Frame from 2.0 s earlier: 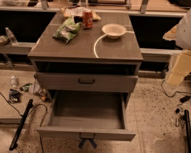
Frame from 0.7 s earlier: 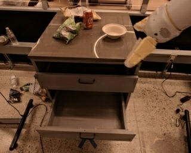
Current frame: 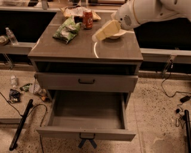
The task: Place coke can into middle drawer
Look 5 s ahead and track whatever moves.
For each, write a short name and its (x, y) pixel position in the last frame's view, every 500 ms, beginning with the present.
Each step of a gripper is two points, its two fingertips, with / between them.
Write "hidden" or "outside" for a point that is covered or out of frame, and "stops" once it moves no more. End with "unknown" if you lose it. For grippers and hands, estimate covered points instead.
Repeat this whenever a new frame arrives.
robot gripper: (94, 39)/(112, 16) (89, 32)/(108, 13) (87, 31)/(103, 14) (86, 32)/(97, 15) (86, 28)/(92, 12) (85, 24)/(91, 11) (85, 20)/(90, 10) (83, 20)/(88, 10) (79, 22)/(85, 10) (76, 21)/(83, 10) (77, 19)/(83, 11)

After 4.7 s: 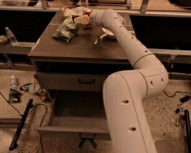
red coke can: (87, 19) (87, 19) (88, 16) (89, 12) (98, 9) (110, 5) (115, 12) (115, 21) (114, 22) (113, 31) (112, 39)
robot gripper: (75, 20)/(82, 10) (78, 18)/(83, 11) (81, 14)/(85, 9) (82, 9)/(86, 5) (91, 5)/(95, 2) (103, 1)/(108, 0) (108, 9)/(114, 5) (108, 19)/(115, 10) (107, 20)/(114, 11) (104, 28)/(114, 19) (102, 36)/(115, 27)

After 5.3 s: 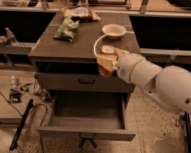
red coke can: (107, 61) (102, 74) (101, 76) (82, 89) (78, 97) (79, 99) (82, 99) (86, 102) (88, 106) (89, 110) (89, 110)
robot gripper: (98, 58)/(110, 49) (92, 72)/(104, 62) (91, 73)/(103, 64) (73, 90)/(84, 77) (70, 98)/(80, 85) (71, 101)/(81, 88) (75, 101)/(83, 88) (80, 104)/(86, 92) (82, 109)/(88, 98) (84, 114)/(90, 101) (85, 117)/(93, 99)

